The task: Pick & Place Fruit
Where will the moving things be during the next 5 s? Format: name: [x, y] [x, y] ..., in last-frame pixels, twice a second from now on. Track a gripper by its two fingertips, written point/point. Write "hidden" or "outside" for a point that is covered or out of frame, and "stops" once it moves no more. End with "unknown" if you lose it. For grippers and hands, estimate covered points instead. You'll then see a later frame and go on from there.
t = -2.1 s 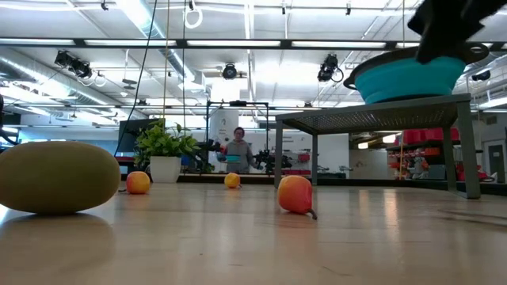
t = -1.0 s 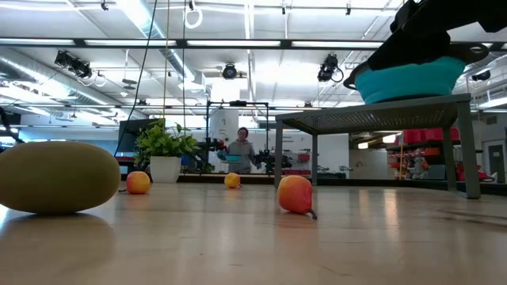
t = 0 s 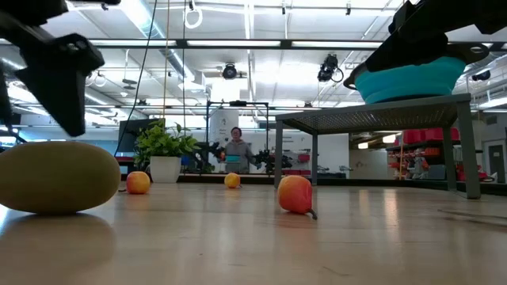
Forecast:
brown kiwi: [55, 177] [57, 177] [67, 175] [77, 172] [123, 148] [222, 91] [302, 43] [303, 34] stops
robot's left gripper: [76, 137]/outside [83, 171]/[21, 178] [72, 189]/[11, 204] [76, 190]/[24, 198] [128, 167]/[99, 172] [263, 84]/[261, 53] [299, 73]/[305, 32] [298, 73]/[303, 31] [297, 75]/[302, 33] [296, 76]/[301, 34] [296, 74]/[301, 12]
robot's right gripper: [410, 25]/[374, 59] [409, 25]/[373, 59] [408, 25]/[373, 59] [405, 26]/[371, 60] [384, 10]/[357, 46] outside outside [320, 6]/[292, 4] [309, 33]/[286, 20] stops

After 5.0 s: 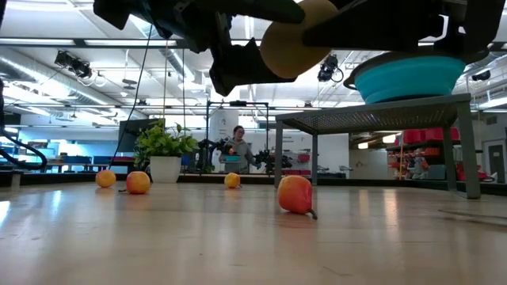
brown kiwi: [301, 37] [323, 23] [357, 3] [376, 12] [387, 27] hidden hidden hidden hidden hidden hidden
robot's left gripper: [297, 76]/[302, 17] [265, 47]/outside [259, 59]/[267, 17] [259, 62]/[269, 23] [260, 61]/[270, 21] [260, 61]/[270, 21] [260, 61]/[267, 22] [248, 48]/[247, 4] [235, 24]/outside [218, 16]/outside [214, 14]/outside
robot's right gripper: [306, 33]/[289, 23] outside outside [369, 18]/[385, 8] [378, 16]/[398, 16] [373, 21]/[397, 19] outside outside/[318, 30] [306, 84]/[299, 100] [293, 137]/[292, 142] [290, 196]/[289, 184]

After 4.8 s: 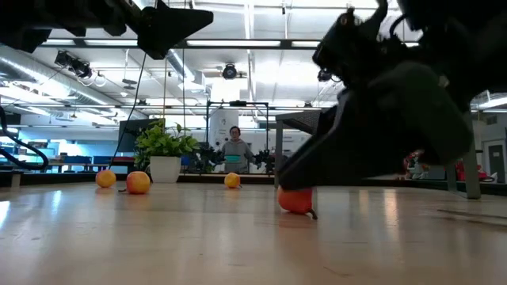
red-yellow pear: [295, 195] [297, 194] [305, 120] [312, 61] hidden hidden hidden hidden hidden hidden hidden
red-yellow pear: [138, 183] [138, 183] [138, 183] [138, 183] [138, 183] [138, 183] [138, 183] [138, 183] [138, 183] [145, 182] [158, 181]
robot's left gripper: [214, 15]/outside [217, 20]/outside [220, 24]/outside [220, 25]/outside [220, 26]/outside [220, 29]/outside [219, 37]/outside [204, 81]/[202, 63] [152, 136]/[153, 139] [142, 168]/[140, 175] [148, 159]/[147, 171]
robot's right gripper: [288, 185]/[286, 176] [299, 205]/[296, 193] [297, 190]/[295, 185] [323, 33]/[324, 41] [362, 19]/[367, 23] [373, 41]/[380, 41] [363, 34]/[373, 36] outside/[338, 9] outside/[339, 23] [372, 2]/[342, 40] outside/[340, 33]

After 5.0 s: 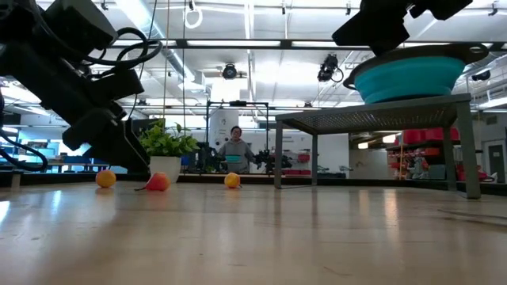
red-yellow pear: [158, 181] [158, 181] [158, 181] [158, 181] hidden hidden hidden [191, 106] [228, 64] [252, 27] [257, 15]
robot's left gripper: [148, 159]/[147, 171] [146, 154]/[152, 166] [148, 152]/[153, 162] [154, 171]/[161, 181] [162, 184]/[171, 196] [159, 192]/[165, 199] [171, 185]/[170, 187] [217, 110]/[210, 96] [263, 60]/[257, 39] [277, 37]/[275, 14] [281, 24]/outside
robot's right gripper: outside/[340, 33] outside/[340, 33] outside/[340, 33] outside/[340, 32] outside/[340, 32] outside/[340, 32] outside/[326, 26] outside outside outside outside

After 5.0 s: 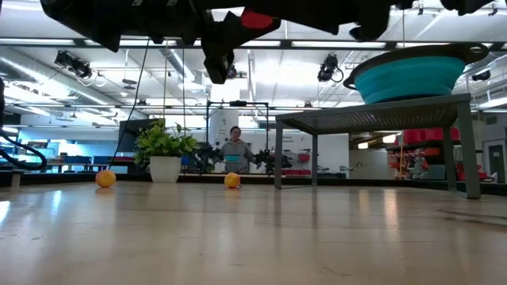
red-yellow pear: [257, 15] [257, 15] [257, 16] [257, 16] [269, 12] [320, 16] hidden [368, 13] [369, 11] [377, 29] hidden
robot's left gripper: [281, 24]/outside [281, 24]/[279, 0] [280, 25]/[278, 1] [281, 30]/outside [271, 23]/outside [256, 75]/[259, 42] [250, 80]/[253, 51] [250, 81]/[252, 52] [252, 77]/[255, 47] [252, 77]/[255, 47] [245, 87]/[252, 71]
robot's right gripper: outside [249, 1]/outside [249, 7]/outside [250, 11]/[249, 5] [261, 9]/[261, 1] [315, 15]/[323, 3] [329, 18]/[338, 9] [360, 9]/[370, 1] [365, 5]/[374, 2] [373, 32]/[378, 32] [383, 42]/[389, 45]

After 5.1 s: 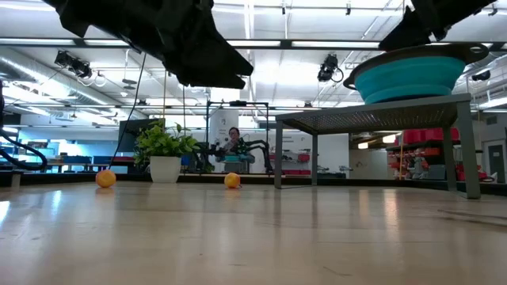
dark avocado: hidden hidden hidden hidden hidden hidden [2, 169] hidden hidden [208, 5] [237, 4]
robot's left gripper: [244, 86]/[252, 74] [230, 99]/[232, 86] [152, 82]/[133, 57] [11, 92]/outside outside outside outside outside [173, 50]/[172, 26] outside/[220, 6] outside/[260, 0]
robot's right gripper: [381, 40]/[388, 43] outside/[365, 3] outside/[373, 21] outside/[378, 11] outside outside/[368, 2] outside/[363, 2] outside/[363, 2] outside outside outside

